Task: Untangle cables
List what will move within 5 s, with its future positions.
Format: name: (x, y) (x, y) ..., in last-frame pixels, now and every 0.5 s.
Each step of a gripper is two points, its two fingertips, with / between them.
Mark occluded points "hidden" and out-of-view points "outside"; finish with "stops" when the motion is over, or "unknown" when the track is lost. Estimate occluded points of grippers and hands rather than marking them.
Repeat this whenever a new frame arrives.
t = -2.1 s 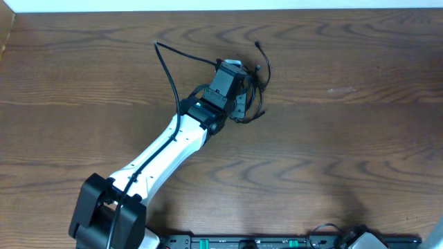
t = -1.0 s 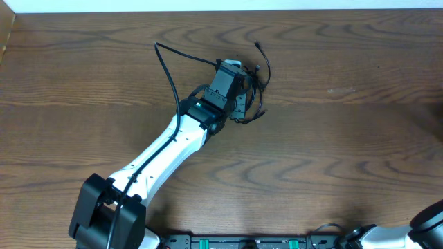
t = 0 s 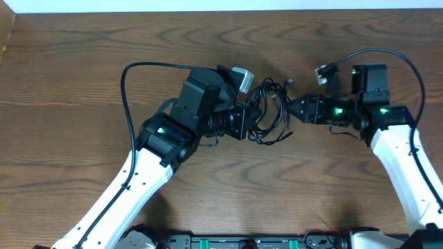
tangled black cables: (269, 111) (270, 113) (265, 111) (267, 112) (274, 116) (276, 117) (281, 117) (287, 115) stops
robot's left gripper: (258, 112)/(260, 112) (270, 122)/(271, 123) (251, 110)/(253, 111) (257, 111)/(258, 112) (265, 115)/(266, 116) (265, 115)/(266, 115) (226, 105)/(234, 107) (199, 96)/(229, 101) (223, 107)/(253, 122) (222, 111)/(252, 125) (233, 112)/(234, 112)
robot's right gripper: (287, 107)/(295, 107) (310, 114)/(318, 116) (288, 126)/(299, 129) (274, 122)/(290, 126) (277, 118)/(290, 122) (285, 121)/(285, 121) (311, 124)/(311, 124) (302, 112)/(302, 112) (298, 111)/(298, 111) stops

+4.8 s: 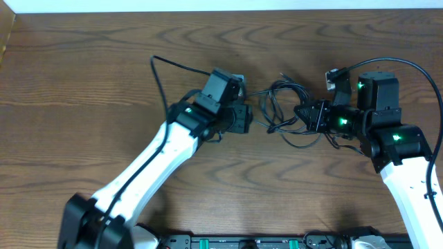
tangled black cables: (287, 112) (290, 115) (290, 115) (287, 116) (232, 118) (236, 119) (248, 121) (258, 124) (267, 135) (269, 134) (269, 128)
robot's left gripper: (233, 115)/(250, 117) (204, 98)/(216, 98) (234, 116)/(255, 115) (241, 114)/(242, 114) (179, 104)/(180, 104) (218, 103)/(219, 103) (234, 101)/(235, 101) (238, 98)/(239, 98) (208, 86)/(209, 86) (199, 113)/(228, 115) (220, 143)/(248, 148)
robot's right gripper: (297, 109)/(297, 109) (300, 110)/(300, 110) (301, 110)/(301, 110) (301, 110)/(301, 110) (304, 113)/(304, 113) (288, 117)/(295, 121) (249, 123)/(262, 131) (258, 134)/(258, 134) (284, 135)/(284, 135) (280, 123)/(280, 123) (280, 121)/(280, 121)

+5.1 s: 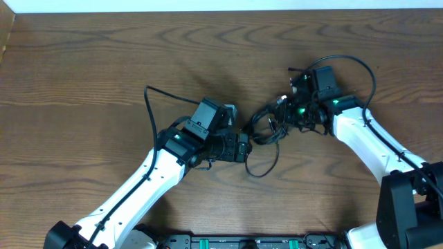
tangled black cables: (269, 127) (270, 122) (272, 123) (273, 125) (273, 125) (273, 125) (269, 120) (264, 112) (262, 116) (250, 116) (242, 116)
robot's left gripper: (221, 145)/(250, 148) (228, 134)/(257, 137) (226, 122)/(255, 127) (232, 119)/(257, 124) (233, 123)/(260, 128) (237, 115)/(262, 124) (251, 121)/(252, 121) (246, 107)/(247, 107) (254, 111)/(255, 111) (220, 110)/(221, 110) (229, 102)/(231, 102)
robot's right gripper: (277, 114)/(277, 114) (273, 113)/(273, 113) (270, 115)/(270, 115) (271, 119)/(271, 119) (291, 130)/(301, 134) (314, 125)/(325, 131) (320, 132)/(330, 138) (293, 134)/(304, 136) (289, 137)/(289, 137) (337, 127)/(337, 127) (324, 132)/(343, 142)

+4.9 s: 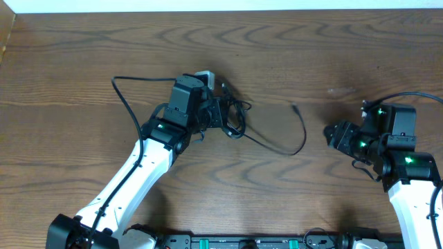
tangled black cables: (239, 117) (252, 114) (261, 110) (267, 104) (273, 100) (274, 101) (272, 101) (271, 105) (264, 110) (268, 105) (272, 101)
robot's left gripper: (224, 105)/(225, 105) (243, 101)/(244, 101) (251, 103)/(252, 103) (270, 101)/(271, 102) (274, 104)/(275, 105) (273, 102)/(274, 103) (273, 101)/(273, 101) (272, 100)/(273, 100) (263, 100)/(264, 101) (266, 91)/(266, 91) (266, 88)/(267, 88)
robot's right gripper: (326, 130)/(343, 139) (303, 134)/(316, 139) (270, 128)/(280, 131) (271, 123)/(271, 123) (283, 127)/(285, 128) (282, 122)/(292, 121) (264, 114)/(269, 114) (268, 114)/(268, 114) (309, 122)/(310, 121) (285, 126)/(292, 127) (276, 125)/(287, 127)

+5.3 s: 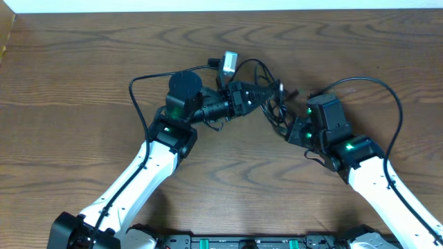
tangled black cables: (274, 100) (328, 119) (267, 112) (263, 109) (269, 111) (253, 129) (255, 129) (241, 116) (236, 101) (245, 112) (250, 121)
robot's left gripper: (271, 90)/(272, 90) (228, 69)/(230, 68) (233, 95)/(243, 96) (240, 109)/(257, 119) (238, 99)/(257, 110) (232, 94)/(252, 105) (240, 112)/(259, 125) (226, 97)/(227, 97) (209, 92)/(210, 92) (222, 101)/(223, 101) (235, 113)/(236, 113)
robot's right gripper: (294, 127)/(294, 127) (339, 129)/(339, 129) (291, 111)/(291, 111) (281, 119)/(281, 119) (279, 129)/(279, 129) (275, 125)/(275, 125) (274, 125)/(274, 125) (273, 119)/(273, 119) (315, 113)/(315, 113) (274, 119)/(279, 115) (270, 116)/(279, 105)

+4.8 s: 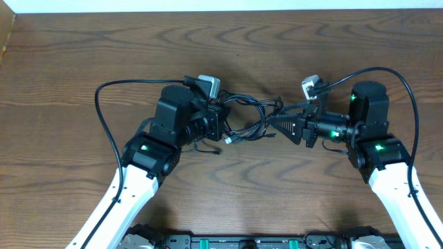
tangled black cables: (247, 119) (254, 124) (260, 133) (253, 125) (254, 112) (258, 110) (261, 115) (279, 122) (284, 128) (265, 114) (265, 120)
robot's left gripper: (228, 109)/(229, 109) (243, 119)/(244, 120) (249, 130)/(250, 131) (242, 117)/(243, 118) (246, 102)/(247, 103) (247, 99)/(248, 99) (255, 107)/(256, 107) (252, 107)/(257, 107) (231, 99)/(250, 99) (224, 111)/(248, 111) (228, 126)/(251, 111)
robot's right gripper: (271, 120)/(278, 111) (278, 101)/(282, 98) (338, 83)/(338, 83) (307, 94)/(315, 94) (287, 117)/(300, 113) (274, 121)/(288, 126) (280, 118)/(280, 118) (301, 124)/(301, 124) (304, 119)/(304, 119) (272, 96)/(272, 96) (271, 97)/(271, 97)

